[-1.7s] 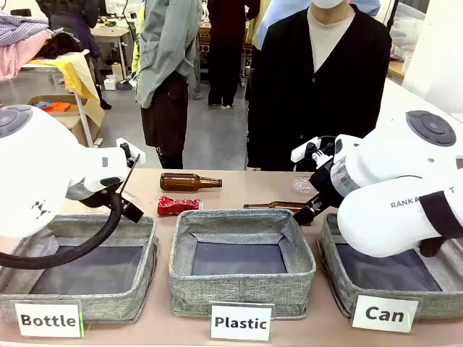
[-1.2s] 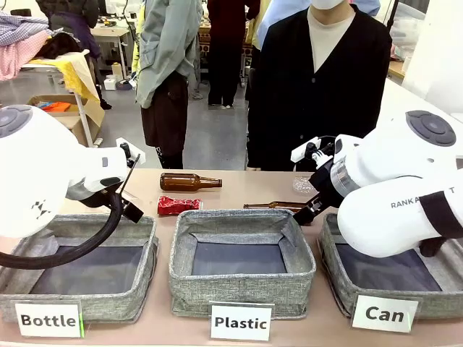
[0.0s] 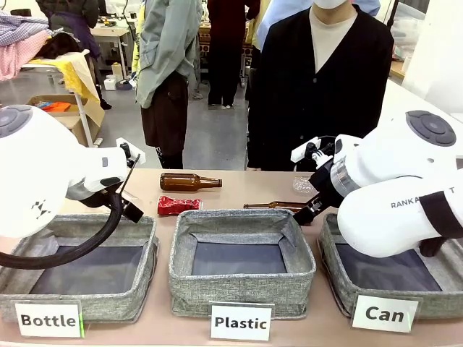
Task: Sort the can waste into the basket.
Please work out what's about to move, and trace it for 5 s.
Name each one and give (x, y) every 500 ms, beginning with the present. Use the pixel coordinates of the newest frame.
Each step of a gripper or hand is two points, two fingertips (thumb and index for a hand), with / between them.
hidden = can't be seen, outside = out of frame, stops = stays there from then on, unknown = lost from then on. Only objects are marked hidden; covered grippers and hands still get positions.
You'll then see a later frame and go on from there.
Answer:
large clear plastic bottle: (116, 198) (116, 198) (116, 198) (116, 198) (116, 198) (116, 198) (116, 198) (116, 197) (119, 192) (122, 187) (192, 179)
hand on the left: (258, 173)/(252, 179) (259, 173)/(252, 179) (259, 173)/(252, 179) (259, 173)/(252, 179) (261, 171)/(255, 177) (262, 168)/(256, 173) (239, 157)/(232, 160) (177, 143)/(165, 147) (154, 159)/(132, 163) (130, 175)/(98, 179) (187, 171)/(171, 172)
robot's left gripper: (138, 220)/(113, 203) (159, 212)/(134, 196) (109, 184)/(96, 184) outside outside outside stops
robot's right gripper: (319, 202)/(295, 219) (320, 190)/(295, 207) (344, 161)/(324, 151) outside/(462, 97) outside outside outside (440, 152)/(423, 124) (449, 161)/(417, 144) (441, 170)/(407, 156) (422, 192)/(390, 179)

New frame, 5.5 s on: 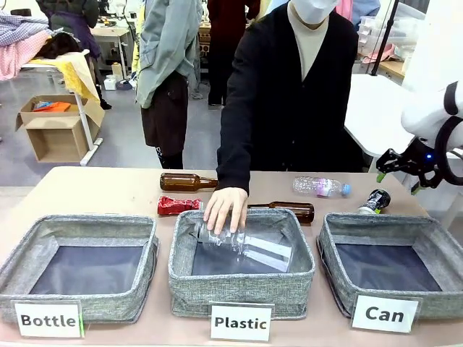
large clear plastic bottle: (245, 246) (242, 251) (239, 257) (237, 260) stops
small plastic bottle with blue cap: (321, 187) (321, 187) (321, 187) (321, 187) (321, 187) (321, 187) (321, 187) (321, 187) (321, 187) (309, 189) (288, 193)
black soda can: (374, 204) (375, 204) (377, 205) (379, 206) (383, 207) (384, 203) (392, 183) (418, 195) (431, 214) (419, 232) (398, 261)
hand on the left: (242, 227)/(233, 231) (242, 205)/(234, 209) (241, 183)/(236, 187) (239, 170)/(234, 175) (235, 171)/(229, 176) (233, 171)/(227, 176) outside outside (248, 172)/(242, 177) stops
hand on the right: outside outside outside outside outside outside outside (308, 145)/(308, 150) (318, 164)/(321, 173) (310, 178)/(318, 194) (287, 181)/(297, 201)
robot's right gripper: (409, 193)/(378, 181) (402, 198)/(372, 185) (398, 217)/(368, 203) (384, 220)/(375, 216) (380, 217)/(379, 216) (385, 218)/(373, 212) (390, 181)/(377, 175) (403, 194)/(395, 191) (429, 232)/(434, 238) (418, 215)/(422, 227) (418, 216)/(426, 232)

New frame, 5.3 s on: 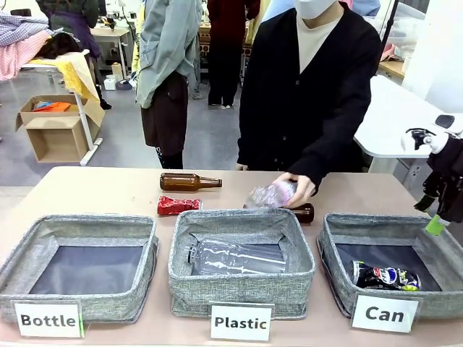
small plastic bottle with blue cap: (275, 195) (248, 223) (239, 239) (237, 241) stops
hand on the left: (246, 170)/(240, 175) (245, 168)/(240, 174) (244, 171)/(238, 176) (240, 171)/(234, 177) (234, 170)/(228, 175) (234, 170)/(228, 175) (236, 170)/(230, 175) (244, 167)/(237, 172) (234, 156)/(227, 159) (213, 163)/(204, 168) (192, 171)/(180, 182)
hand on the right: (273, 183)/(285, 205) (270, 190)/(280, 203) (291, 146)/(290, 151) outside outside outside outside outside outside outside outside
robot's left gripper: outside outside outside outside outside outside (10, 118)/(1, 140) (134, 198)/(117, 187) (137, 208)/(121, 194) (139, 212)/(130, 192) (145, 177)/(143, 161)
robot's right gripper: (420, 211)/(429, 231) (427, 193)/(423, 185) (443, 153)/(452, 114) (445, 147)/(458, 104) stops

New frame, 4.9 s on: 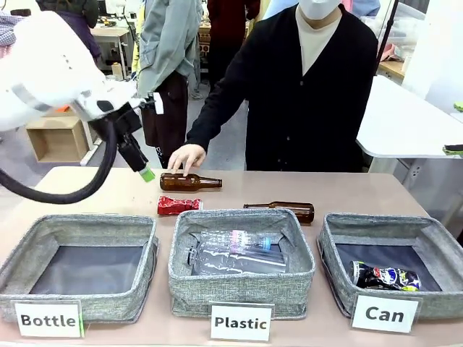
brown glass bottle: (190, 182) (191, 181) (183, 162) (130, 182) (102, 260) (121, 262) stops
hand on the left: (195, 168)/(184, 176) (192, 171)/(180, 185) (192, 161)/(175, 167) (148, 177)/(124, 177) (127, 246)/(95, 246) (166, 177)/(152, 182) (222, 160)/(216, 166) (246, 168)/(241, 173) (242, 169)/(237, 174) (239, 169)/(233, 174) (247, 172)/(242, 176)
robot's left gripper: (151, 181)/(147, 165) (69, 170)/(79, 155) outside/(7, 177) (23, 177)/(42, 161) outside outside outside (119, 188)/(123, 165) (150, 193)/(156, 173) (159, 187)/(163, 167) (179, 204)/(180, 184)

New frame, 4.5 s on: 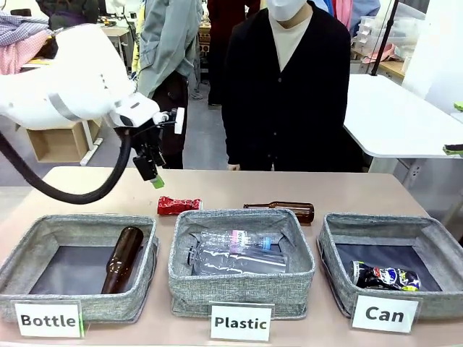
crushed red can: (179, 206) (179, 206) (179, 206) (180, 205) (178, 196) (162, 173) (95, 168) hidden hidden hidden (117, 155)
brown glass bottle: (281, 211) (281, 211) (281, 211) (287, 201) (295, 173) (288, 152) (199, 186) (105, 240) (92, 257) (96, 262) (95, 263)
hand on the left: (239, 169)/(233, 174) (247, 172)/(242, 176) (253, 169)/(248, 174) (253, 168)/(247, 171) (269, 155)/(267, 162) (268, 141)/(271, 154) (204, 167)/(193, 169) (125, 204)/(124, 221) (106, 213)/(102, 225) (180, 159)/(175, 162) outside
hand on the right: outside (292, 164)/(296, 173) (292, 190)/(292, 201) (295, 190)/(297, 205) (304, 165)/(302, 183) (306, 147)/(301, 164) (281, 133)/(271, 146) (267, 130)/(256, 144) (268, 130)/(258, 144) (288, 130)/(280, 138) (291, 127)/(287, 132)
robot's left gripper: (159, 187)/(163, 167) (179, 204)/(180, 184) (183, 216)/(183, 198) (184, 215)/(184, 202) (184, 210)/(184, 205) (169, 183)/(169, 179) (107, 183)/(111, 177) outside outside outside (87, 166)/(100, 161)

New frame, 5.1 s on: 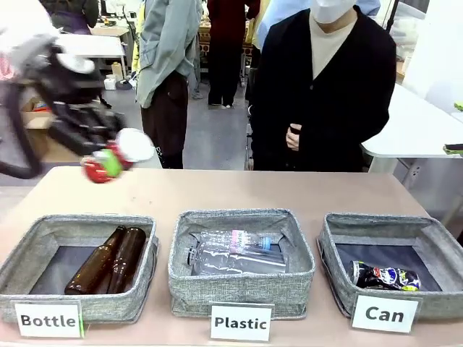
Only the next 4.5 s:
crushed red can: (117, 155) (257, 176) (375, 197) (409, 222) (391, 219) (383, 245) (386, 251) stops
hand on the left: outside outside (241, 170)/(236, 175) outside outside outside (250, 172)/(245, 177) stops
hand on the right: (291, 126)/(288, 131) outside outside (273, 128)/(272, 133) outside outside (284, 128)/(282, 135) (284, 127)/(282, 133) (284, 128)/(281, 134) outside
robot's left gripper: (117, 172)/(129, 168) (289, 187)/(289, 186) (398, 208)/(393, 204) (418, 234)/(412, 227) (399, 237)/(390, 214) (403, 227)/(395, 206) (354, 180)/(352, 164) (216, 132)/(221, 125) (115, 133)/(123, 132) (83, 138)/(90, 158)
robot's right gripper: (446, 148)/(457, 106) (458, 152)/outside outside outside outside outside outside outside (355, 195)/(355, 162) (352, 178)/(361, 140)

